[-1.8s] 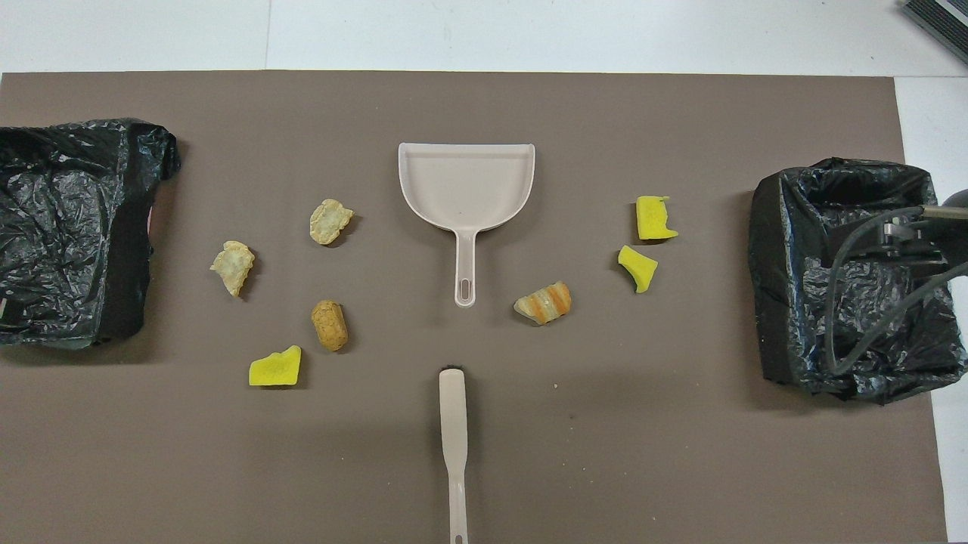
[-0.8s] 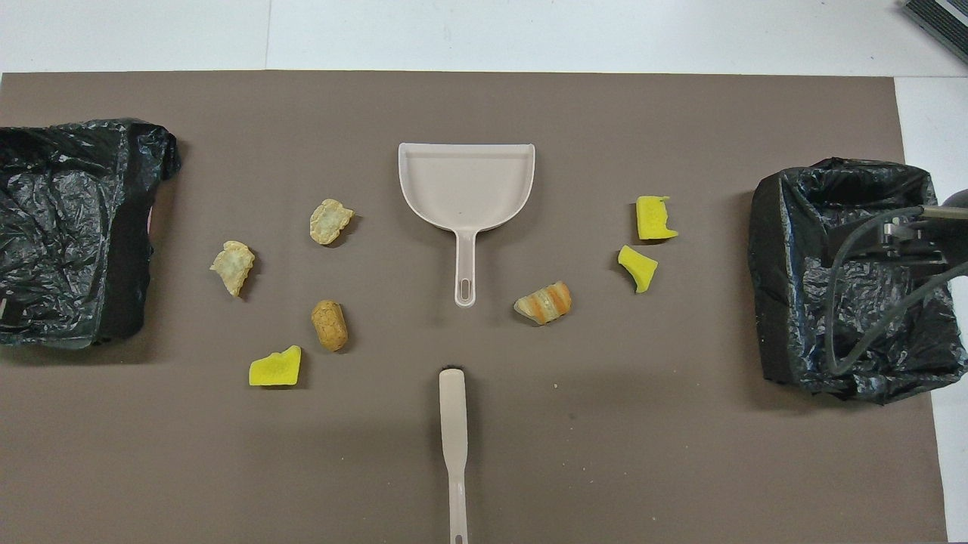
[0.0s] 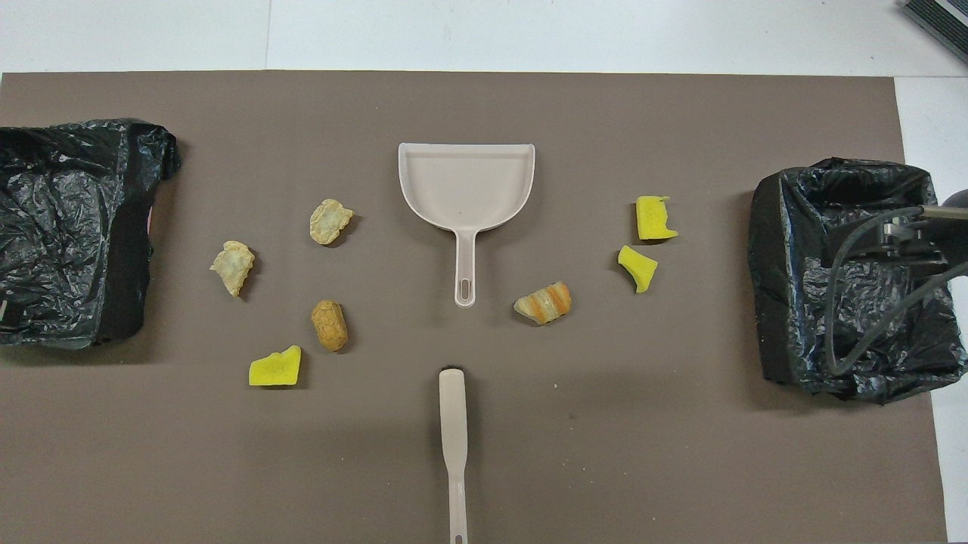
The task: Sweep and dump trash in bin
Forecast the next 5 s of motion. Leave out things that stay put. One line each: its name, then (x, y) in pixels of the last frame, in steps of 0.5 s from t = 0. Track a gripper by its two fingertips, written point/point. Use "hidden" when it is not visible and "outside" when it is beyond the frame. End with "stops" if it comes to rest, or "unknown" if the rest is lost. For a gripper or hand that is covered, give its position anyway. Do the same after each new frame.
robot's left gripper: (8, 314)/outside (8, 315)/outside (8, 315)/outside (31, 333)/outside (114, 374)/(20, 356) (234, 397)/(149, 378) (319, 413)/(240, 400) (375, 427)/(301, 417) (422, 464)/(355, 454) (473, 491)/(411, 485) (476, 497)/(416, 492)
robot's right gripper: (911, 267)/(827, 256) (911, 267)/(827, 256) (911, 267)/(827, 256) (911, 267)/(827, 256) (911, 267)/(827, 256) (911, 267)/(827, 256) (911, 267)/(827, 256) (922, 267)/(839, 255) (916, 260)/(833, 249) (798, 243)/(723, 236) (735, 227)/(664, 219)

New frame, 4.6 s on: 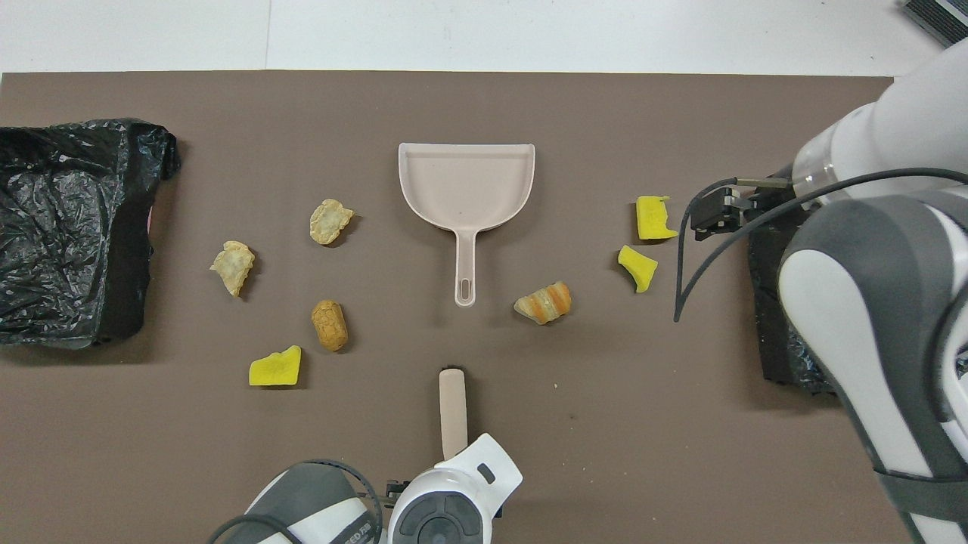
beige dustpan: (466, 199) (466, 199) (466, 199) (466, 199) (466, 199) (466, 201) (464, 205) (463, 209) (467, 252) (486, 286) (491, 294)
beige hand brush: (455, 455) (455, 455) (455, 455) (455, 455) (455, 455) (438, 440) (378, 390) (317, 340) (237, 263) (198, 240) (235, 257)
pale crumpled food piece: (233, 267) (233, 267) (233, 267) (233, 267) (233, 267) (233, 267) (233, 267) (233, 267) (233, 267) (236, 269) (256, 277)
robot's left gripper: (476, 493)/(415, 488) (477, 502)/(418, 497) (475, 511)/(439, 514) (471, 513)/(436, 517) (461, 514)/(444, 515) (456, 509)/(440, 508) (409, 474)/(392, 475) (329, 391)/(312, 392) (232, 313)/(214, 314) (191, 282)/(175, 282) (219, 304)/(203, 302)
robot's right gripper: (770, 238)/(697, 230) (720, 227)/(650, 218) (643, 221)/(576, 213) (564, 222)/(503, 217) (483, 249)/(427, 242) (480, 255)/(438, 252) (471, 264)/(453, 264) (503, 272)/(485, 278) (533, 278)/(522, 293) (563, 287)/(560, 305) (564, 288)/(563, 306)

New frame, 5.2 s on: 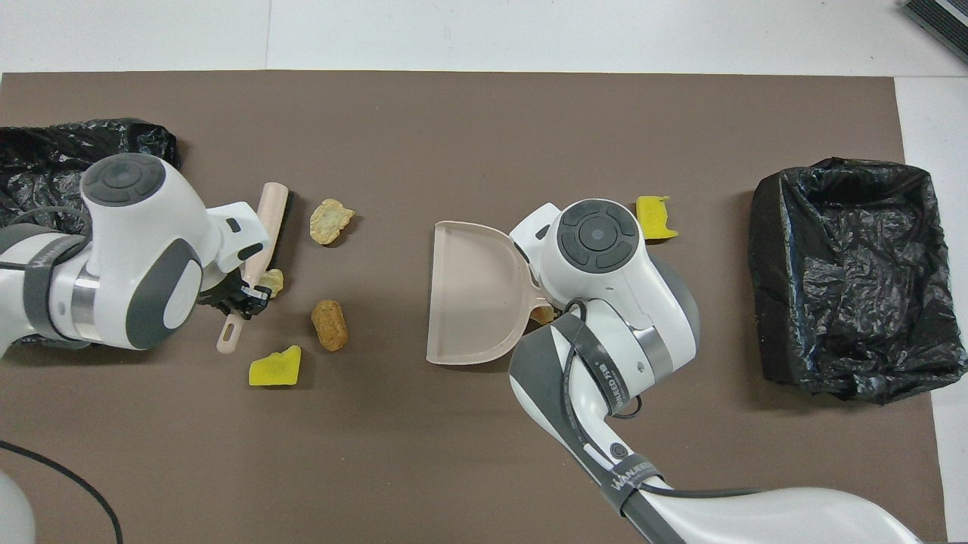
beige dustpan: (490, 295) (486, 302) (484, 334) (484, 338) (484, 338) (484, 338) (481, 338) (477, 338) (471, 338) (470, 337) (484, 319)
beige hand brush: (254, 264) (329, 313) (319, 341) (243, 365) (221, 383) (238, 383) (298, 374) (378, 386) (435, 377) (420, 384) (400, 396)
pale crumpled food piece: (265, 281) hidden hidden (284, 289) (284, 289) (290, 289) (332, 295) (409, 315) (458, 325) (456, 325) (470, 310)
flat oval pastry piece: (330, 221) (389, 263) (417, 295) (416, 299) (416, 299) (416, 299) (413, 300) (440, 301) (465, 295) (465, 293) (479, 278)
brown nugget: (330, 325) hidden hidden (328, 337) (328, 337) (331, 337) (351, 338) (418, 357) (470, 363) (472, 361) (482, 346)
large yellow sponge scrap: (275, 367) hidden hidden (275, 367) (275, 367) (283, 368) (337, 375) (409, 398) (466, 389) (468, 388) (478, 374)
robot's left gripper: (247, 312)/(231, 309) (318, 357)/(303, 350) (294, 402)/(277, 394) (241, 418)/(221, 418) (212, 432)/(192, 436) (247, 426)/(229, 430) (304, 408)/(288, 410) (384, 433)/(368, 433) (448, 425)/(432, 427) (434, 433)/(418, 437) (416, 443)/(400, 447)
robot's right gripper: (561, 289)/(560, 307) (558, 295)/(557, 313) (553, 317)/(555, 336) (554, 320)/(556, 339) (554, 320)/(556, 339) (554, 320)/(556, 339) (553, 319)/(555, 338) (548, 318)/(549, 336) (540, 319)/(541, 337) (540, 319)/(541, 337) (556, 306)/(556, 324)

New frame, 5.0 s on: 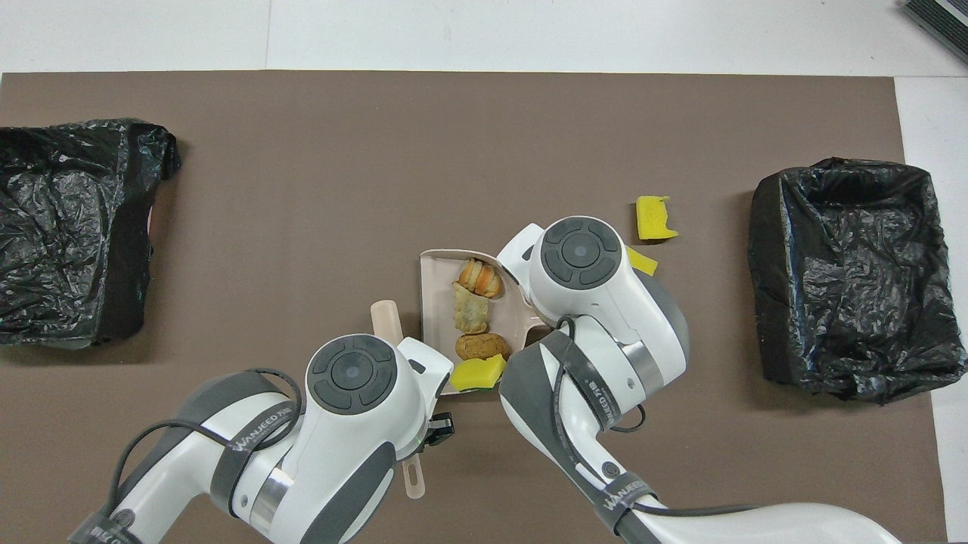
beige dustpan: (484, 319) (514, 302) (576, 289) (746, 265) (898, 253) (943, 231) (953, 241) (881, 225) (808, 210) (717, 197) (604, 193)
beige hand brush: (399, 396) (402, 407) (444, 459) (458, 485) stops
pale crumpled food piece: (470, 310) (503, 291) (565, 274) (730, 251) (871, 238) (878, 230) (835, 258) (835, 258) (835, 258) (835, 258) hidden
flat oval pastry piece: (479, 278) (512, 260) (576, 244) (742, 223) (893, 206) (892, 201) (805, 277) (805, 277) (805, 277) (805, 277) hidden
brown nugget: (482, 346) (512, 329) (577, 316) (740, 294) (885, 283) (895, 278) (824, 329) (824, 328) (823, 327) (823, 326) hidden
large yellow sponge scrap: (478, 373) (511, 358) (579, 345) (743, 324) (879, 313) (887, 304) (876, 342) stops
robot's left gripper: (416, 443)/(400, 447) (418, 453)/(401, 457) (454, 513)/(437, 516) outside outside outside outside (483, 533)/(446, 535) (474, 446)/(414, 445) (424, 332)/(361, 331) (304, 265)/(230, 265)
robot's right gripper: (556, 305)/(557, 324) (593, 289)/(594, 308) (664, 273)/(667, 293) (841, 260)/(842, 280) outside outside outside outside (927, 234)/(920, 255) (801, 252)/(784, 265) (632, 263)/(612, 266)

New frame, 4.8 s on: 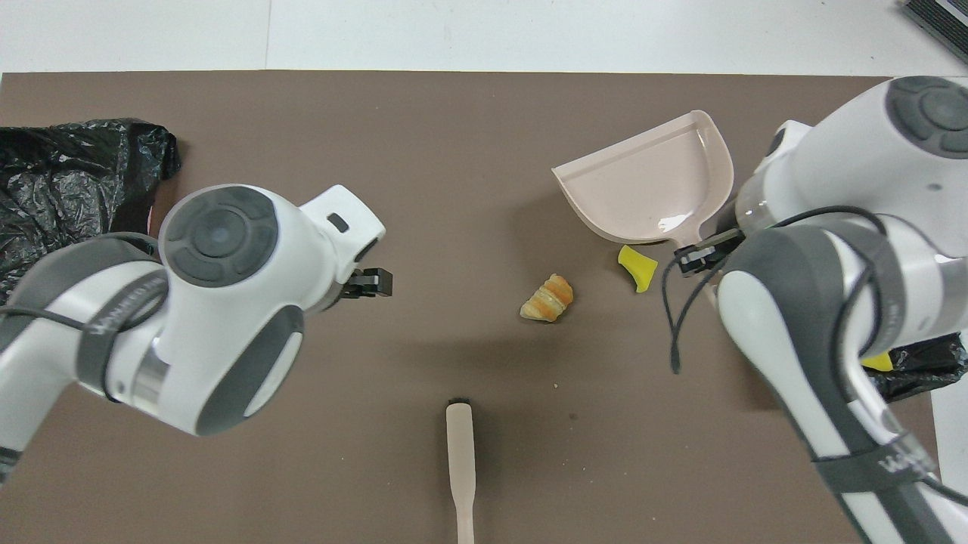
beige dustpan: (656, 190) (537, 196) (495, 214) (467, 228) stops
beige hand brush: (463, 488) (463, 488) (463, 488) (463, 488) (463, 488) (463, 488) (463, 488) (464, 489) (466, 488) (482, 468) (547, 416)
robot's left gripper: (367, 286)/(299, 287) (226, 256)/(144, 254) (129, 285)/(33, 279) (97, 267)/outside (82, 264)/outside (78, 273)/outside (79, 282)/outside (64, 303)/outside (64, 297)/outside (99, 264)/(2, 246) (286, 260)/(205, 242)
robot's right gripper: (705, 260)/(686, 268) (550, 270)/(531, 271) (463, 299)/(444, 297) (476, 294)/(428, 289) (490, 349)/(429, 348) (501, 448)/(439, 451) (499, 504)/(442, 507) (495, 525)/(450, 529) (479, 529)/(464, 531) (481, 512)/(465, 513) (568, 454)/(550, 454)

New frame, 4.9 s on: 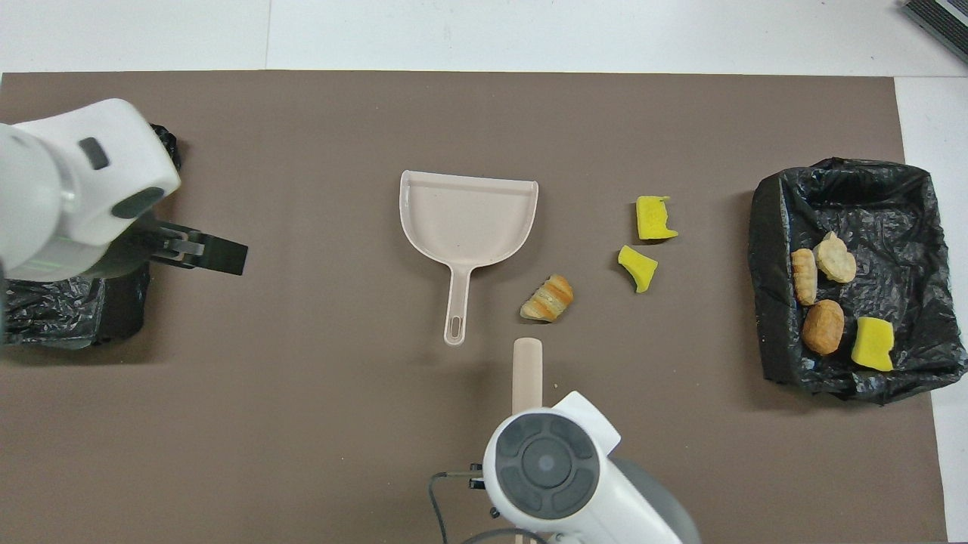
beige dustpan: (467, 228) (467, 228) (467, 228) (467, 228) (467, 228) (467, 228) (467, 224) (458, 222) (442, 241) (434, 287) (435, 306)
beige hand brush: (526, 435) (600, 368) (674, 302) (703, 270) (670, 286) (637, 303) (626, 308) (627, 309) (651, 321) (645, 330) (609, 337)
blocky yellow sponge scrap: (653, 218) (653, 218) (653, 218) (640, 225) (607, 243) (574, 260) (564, 266) (564, 266) (583, 270) (586, 272) (573, 269)
small yellow sponge scrap: (638, 267) (638, 267) (638, 267) (630, 272) (610, 283) (590, 294) (584, 298) (584, 298) (588, 303) (590, 306) (575, 307)
robot's left gripper: (232, 258)/(147, 239) (379, 263)/(308, 249) (448, 271)/(386, 263) (478, 292)/(420, 286) (482, 299)/(426, 294) (478, 307)/(437, 303) (466, 303)/(448, 301) (428, 303)/(410, 294) (381, 302)/(367, 286) (342, 318)/(335, 299) (341, 330)/(338, 311)
robot's right gripper: (532, 484)/(515, 483) (662, 370)/(644, 371) (732, 293)/(716, 296) (713, 291)/(699, 296) (676, 307)/(662, 313) (640, 330)/(627, 337) (639, 332)/(626, 338) (639, 332)/(626, 338) (666, 347)/(652, 353) (663, 357)/(648, 360) (617, 370)/(602, 370)

